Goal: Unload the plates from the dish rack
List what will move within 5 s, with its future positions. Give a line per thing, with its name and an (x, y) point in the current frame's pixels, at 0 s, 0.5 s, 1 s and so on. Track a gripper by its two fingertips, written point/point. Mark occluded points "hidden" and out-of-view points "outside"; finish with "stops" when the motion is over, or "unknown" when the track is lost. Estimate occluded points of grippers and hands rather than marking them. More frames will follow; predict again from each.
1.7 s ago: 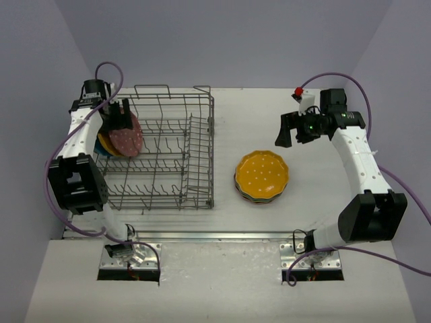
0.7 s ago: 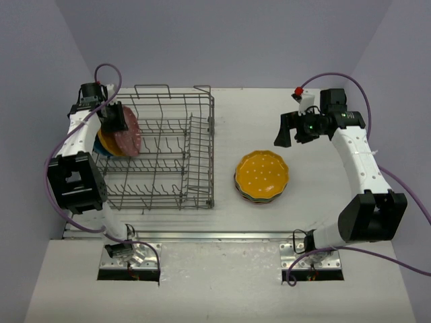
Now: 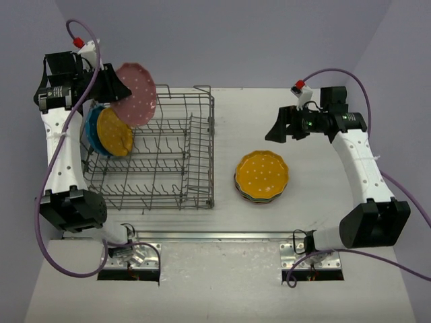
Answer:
pink polka-dot plate: (133, 95) (163, 115) (186, 132) (190, 134) (234, 141) (266, 153) (266, 166) (264, 172) stops
robot's left gripper: (126, 90)/(129, 90) (163, 105)/(165, 107) (180, 125)/(181, 126) (183, 125)/(184, 127) (170, 106)/(183, 114) (161, 103)/(178, 109) (160, 104)/(177, 109) (160, 104)/(177, 109) (111, 102)/(135, 100) (95, 120)/(118, 119) (92, 125)/(114, 125)
robot's right gripper: (266, 137)/(282, 133) (233, 122)/(242, 116) (202, 123)/(209, 116) (202, 123)/(203, 121) (257, 121)/(258, 121) (278, 151)/(280, 151) (278, 161)/(280, 161) (274, 165)/(280, 166) (282, 139)/(295, 138) (280, 136)/(300, 129) (272, 147)/(290, 139)

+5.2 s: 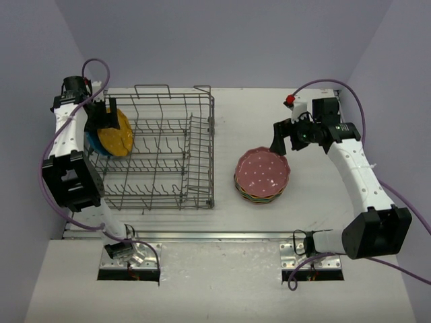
yellow polka-dot plate: (114, 133) (118, 131) (113, 126) (130, 90) (177, 102) (192, 111) (208, 118) (259, 138) (265, 164) (263, 170) (263, 170)
robot's left gripper: (97, 128)/(117, 128) (113, 130)/(117, 130) (109, 124)/(113, 124) (122, 89)/(125, 90) (174, 102)/(175, 103) (185, 108)/(186, 109) (185, 105)/(192, 111) (156, 86)/(175, 92) (118, 92)/(144, 94) (112, 102)/(138, 102) (91, 106)/(119, 103)
robot's right gripper: (271, 148)/(290, 141) (271, 149)/(289, 141) (269, 149)/(288, 142) (265, 143)/(281, 135) (240, 114)/(250, 108) (207, 111)/(216, 109) (217, 116)/(218, 116) (287, 134)/(289, 135) (277, 165)/(280, 166) (273, 168)/(282, 170) (280, 145)/(294, 145)

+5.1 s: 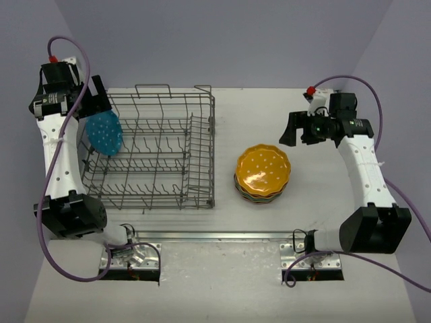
blue polka-dot plate: (104, 131) (104, 131) (104, 131) (107, 131) (109, 130) (108, 130) (108, 129) (106, 125) (106, 116) (122, 100) (176, 111)
robot's left gripper: (79, 111)/(108, 107) (75, 120)/(102, 117) (85, 127)/(111, 124) (98, 126)/(114, 124) (105, 125)/(113, 124) (102, 125)/(107, 124) (103, 124)/(107, 124) (99, 120)/(104, 120) (96, 107)/(101, 107) (106, 88)/(110, 88) (172, 104)/(174, 105)
robot's right gripper: (281, 140)/(300, 138) (280, 140)/(300, 138) (278, 136)/(296, 136) (276, 137)/(293, 138) (275, 144)/(292, 145) (274, 152)/(291, 152) (274, 154)/(290, 153) (274, 155)/(290, 154) (273, 155)/(290, 154) (271, 150)/(286, 149) (250, 132)/(258, 126)

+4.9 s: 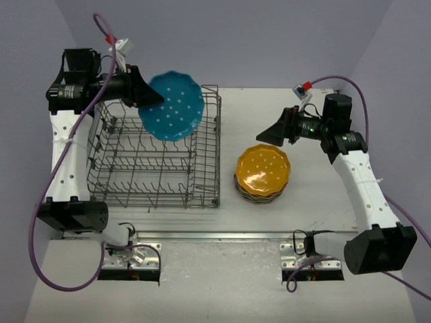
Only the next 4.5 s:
blue polka-dot plate: (171, 106) (194, 131) (198, 137) (208, 144) (252, 136) (263, 149) (265, 162) (263, 167) stops
robot's left gripper: (158, 95)/(161, 96) (187, 116)/(189, 118) (195, 120)/(196, 122) (192, 112)/(199, 121) (182, 101)/(195, 110) (176, 98)/(191, 107) (174, 97)/(189, 105) (166, 100)/(182, 107) (125, 117)/(149, 122) (113, 130)/(139, 136)
robot's right gripper: (257, 136)/(267, 133) (228, 126)/(235, 119) (213, 129)/(216, 126) (218, 133)/(219, 133) (272, 123)/(273, 124) (280, 145)/(282, 145) (279, 155)/(281, 156) (274, 154)/(283, 154) (288, 136)/(309, 130) (289, 150)/(312, 146)

